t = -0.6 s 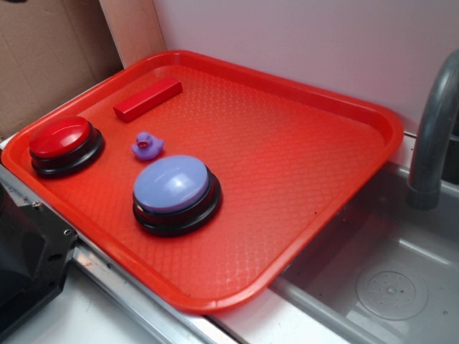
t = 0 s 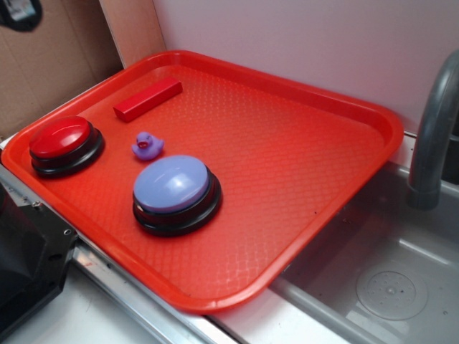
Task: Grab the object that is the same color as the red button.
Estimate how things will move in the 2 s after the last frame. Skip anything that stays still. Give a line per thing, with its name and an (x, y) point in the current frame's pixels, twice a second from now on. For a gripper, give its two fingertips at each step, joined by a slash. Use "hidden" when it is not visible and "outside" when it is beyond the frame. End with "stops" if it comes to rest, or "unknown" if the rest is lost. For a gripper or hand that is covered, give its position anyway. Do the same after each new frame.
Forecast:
robot's right gripper: outside/(31, 26) (56, 60)/(83, 65) (105, 70)/(131, 82) (128, 95)/(155, 108) (139, 109)/(159, 119)

